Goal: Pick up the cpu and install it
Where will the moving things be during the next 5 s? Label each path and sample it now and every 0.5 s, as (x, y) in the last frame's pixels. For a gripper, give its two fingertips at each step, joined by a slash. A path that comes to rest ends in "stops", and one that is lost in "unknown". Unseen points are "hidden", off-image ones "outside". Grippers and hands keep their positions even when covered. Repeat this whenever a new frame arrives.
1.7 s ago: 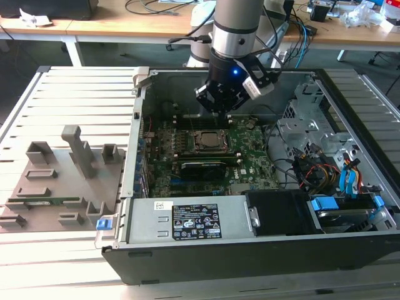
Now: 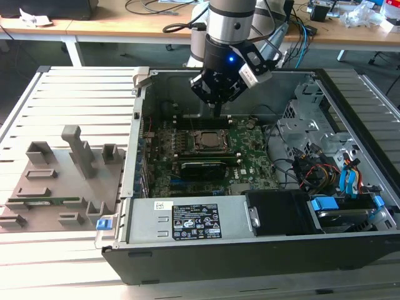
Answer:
thin metal CPU socket locking lever: (192, 125) (192, 125) (192, 125) (192, 125) (192, 125) (192, 125) (192, 125) (192, 124) (194, 124) (197, 124) (205, 125)
gripper: (216, 119)/(216, 119) (206, 119)/(206, 119) (201, 119)/(201, 119) (197, 119)/(197, 119) (194, 118)/(193, 118) (187, 118)/(187, 118) (183, 116)/(183, 116) (188, 116)/(188, 116) (190, 116)/(190, 116) (194, 116)/(194, 116) (198, 116)/(198, 116)

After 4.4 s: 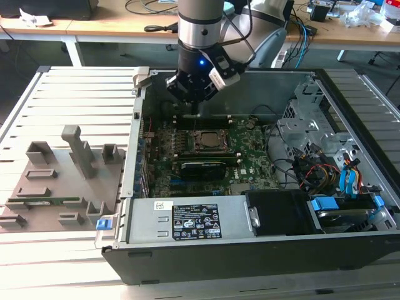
thin metal CPU socket locking lever: (195, 124) (203, 125) (207, 125) (207, 125) (207, 125) (207, 125) (207, 125) (207, 125) (207, 126) stops
gripper: (194, 116)/(193, 116) (197, 116)/(197, 116) (200, 117)/(200, 117) (200, 117)/(200, 117) (200, 120)/(200, 120) (200, 123)/(200, 123) (200, 125)/(200, 125) (201, 127)/(201, 127) (202, 128)/(202, 129) (204, 130)/(204, 130) (207, 131)/(207, 131)

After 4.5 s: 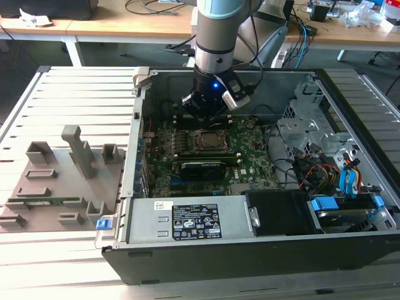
gripper: (204, 130)/(204, 130) (207, 131)/(207, 131) (212, 132)/(212, 132) (214, 132)/(214, 132) (215, 133)/(215, 133) (216, 134)/(216, 134) (217, 131)/(217, 131) (218, 132)/(217, 132) (218, 136)/(218, 136) (219, 139)/(218, 139) (219, 142)/(219, 142)

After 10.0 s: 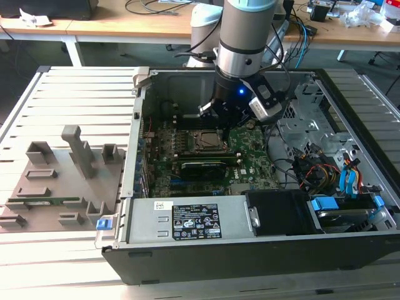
gripper: (223, 142)/(223, 142) (221, 144)/(221, 144) (219, 150)/(219, 150) (218, 152)/(217, 152) (212, 149)/(211, 149) (208, 150)/(208, 150) (204, 152)/(204, 152) (198, 155)/(198, 155) (195, 157)/(194, 157) (193, 156)/(192, 156) (192, 155)/(192, 155)

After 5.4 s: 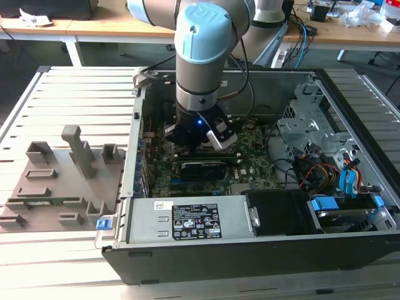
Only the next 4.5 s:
gripper: (192, 154)/(191, 154) (191, 154)/(191, 154) (190, 155)/(190, 155) (191, 154)/(191, 154) (192, 152)/(192, 152) (195, 146)/(195, 146) (206, 145)/(206, 145) (216, 144)/(216, 144) (218, 140)/(217, 140) (219, 133)/(218, 133)

